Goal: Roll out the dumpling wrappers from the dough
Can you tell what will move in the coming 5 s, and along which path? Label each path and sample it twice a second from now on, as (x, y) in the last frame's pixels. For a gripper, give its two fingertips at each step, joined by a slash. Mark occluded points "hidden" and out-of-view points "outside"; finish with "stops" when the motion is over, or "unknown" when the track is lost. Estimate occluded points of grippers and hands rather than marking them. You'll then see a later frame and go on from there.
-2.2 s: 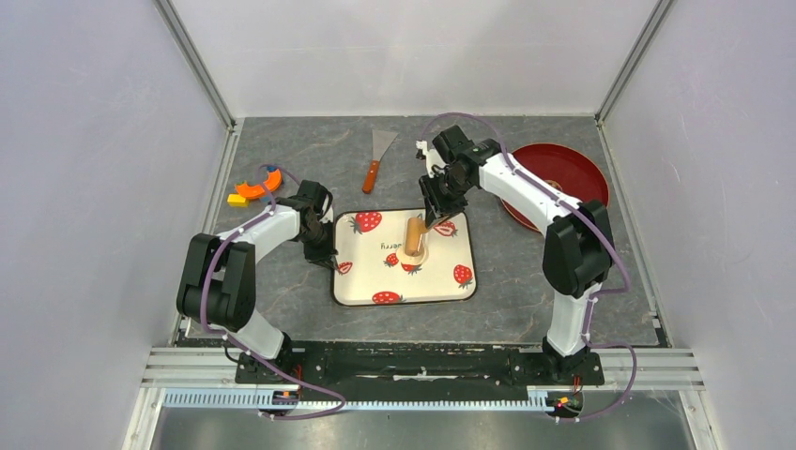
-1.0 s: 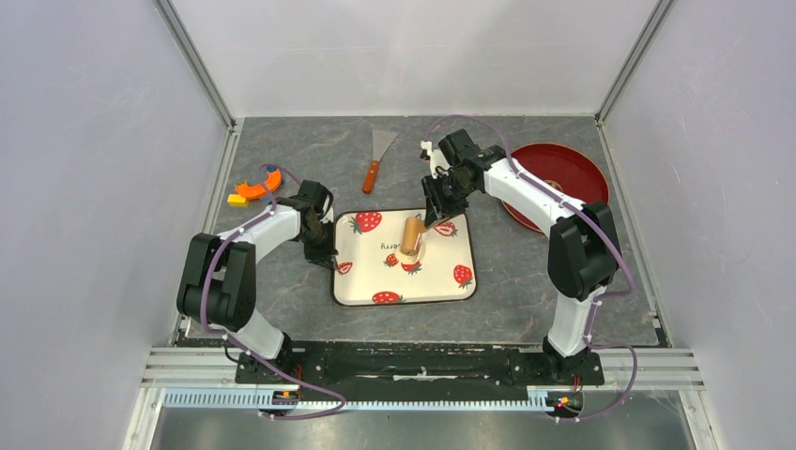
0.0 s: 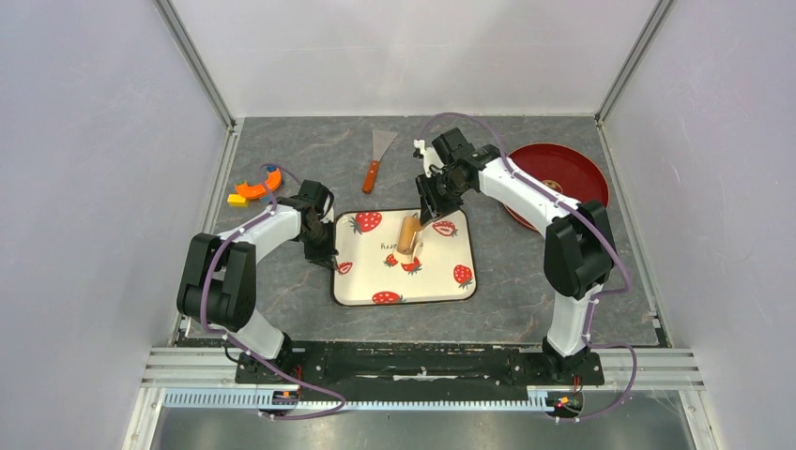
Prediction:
wooden dough roller: (418, 227) (430, 225) (440, 231) (437, 217) (430, 212) (424, 235) (432, 236) (453, 232) (437, 206) (421, 214) (426, 216)
robot's right gripper: (425, 222)/(433, 219) (438, 218)/(446, 216) (447, 230)/(454, 227) (448, 211)/(457, 207) (426, 225)/(433, 220) (430, 242)/(438, 236) (443, 243)/(451, 239) (458, 234)/(466, 231) (441, 205)/(449, 201) (424, 221)/(432, 216) (435, 224)/(443, 219)

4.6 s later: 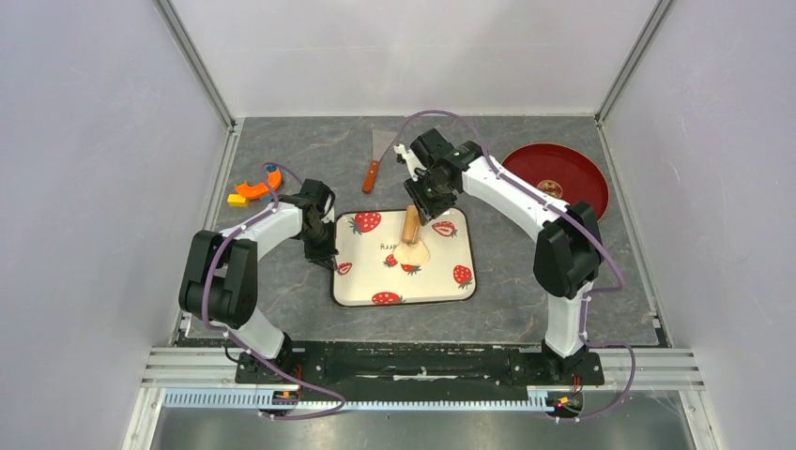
wooden dough roller: (418, 216) (428, 216) (439, 218) (450, 220) (431, 204) (420, 228) (419, 214) (419, 199) (430, 179) (438, 169) (442, 170)
robot's right gripper: (426, 221)/(434, 217) (437, 224)/(446, 220) (442, 225)/(451, 221) (455, 224)/(463, 220) (433, 210)/(441, 205) (425, 232)/(432, 228) (419, 230)/(427, 225) (421, 205)/(429, 201) (445, 176)/(453, 174) (438, 175)/(446, 174) (445, 172)/(458, 172)

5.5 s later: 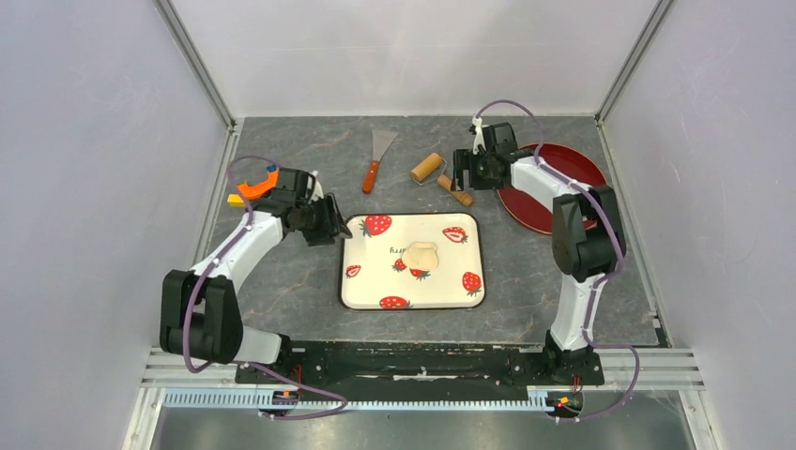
metal ring cutter: hidden (307, 224) (307, 224) (308, 222) (328, 216) (407, 213) (425, 243) (423, 250) stops
robot's left gripper: (336, 240)/(351, 235) (295, 233)/(307, 223) (297, 234)/(306, 226) (301, 230)/(301, 230) (318, 216)/(318, 216) (400, 213)/(400, 213) (417, 240)/(417, 240) (414, 248)/(414, 248) (414, 250)/(414, 250) (407, 244)/(419, 246) (400, 250)/(409, 250)
robot's right gripper: (453, 188)/(479, 186) (460, 198)/(489, 195) (458, 211)/(487, 208) (457, 214)/(485, 211) (458, 215)/(486, 213) (461, 218)/(491, 215) (464, 228)/(494, 225) (464, 234)/(493, 230) (463, 237)/(492, 233) (459, 234)/(485, 231) (438, 246)/(455, 244)

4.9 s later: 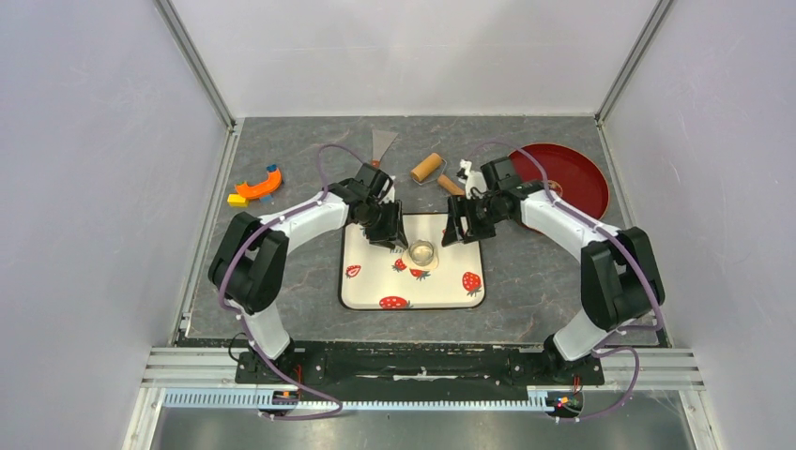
robot's left gripper: (398, 247)/(407, 246) (407, 253)/(414, 253) (411, 253)/(414, 253) stops
robot's right gripper: (443, 243)/(462, 241) (432, 250)/(442, 249) (432, 251)/(437, 251) stops

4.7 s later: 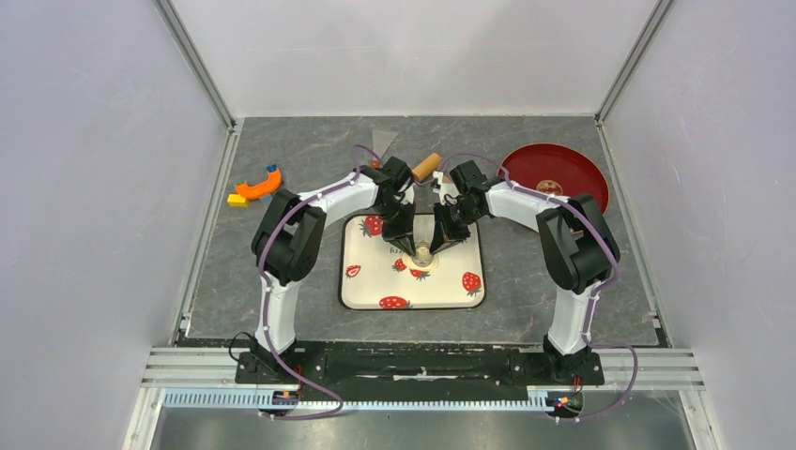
robot's left gripper: (413, 256)/(413, 256) (413, 256)/(413, 256) (413, 256)/(413, 256) (413, 257)/(413, 257) (413, 256)/(413, 256) (412, 254)/(412, 254) (408, 253)/(413, 253) (407, 246)/(413, 245) (396, 242)/(400, 240) (346, 253)/(352, 249) (348, 264)/(353, 261)
robot's right gripper: (435, 256)/(435, 256) (434, 256)/(435, 256) (434, 256)/(435, 256) (434, 256)/(435, 256) (434, 256)/(434, 256) (434, 251)/(435, 251) (433, 251)/(440, 249) (436, 251)/(446, 249) (432, 242)/(447, 241) (448, 249)/(463, 251) (452, 263)/(466, 266)

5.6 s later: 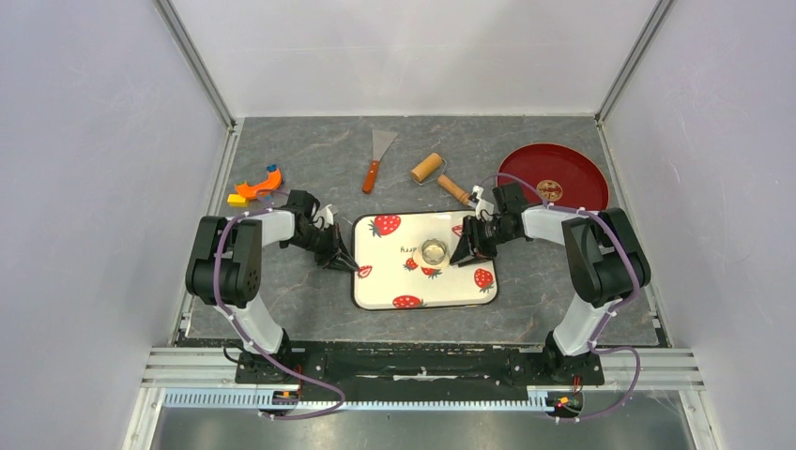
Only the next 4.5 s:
robot's right gripper: (452, 262)/(458, 263) (447, 259)/(449, 259) (446, 261)/(446, 261) (450, 260)/(450, 260) (455, 257)/(455, 257) (458, 251)/(458, 251) (461, 246)/(462, 246) (462, 232)/(462, 232) (459, 226)/(460, 226) (433, 218)/(434, 218)

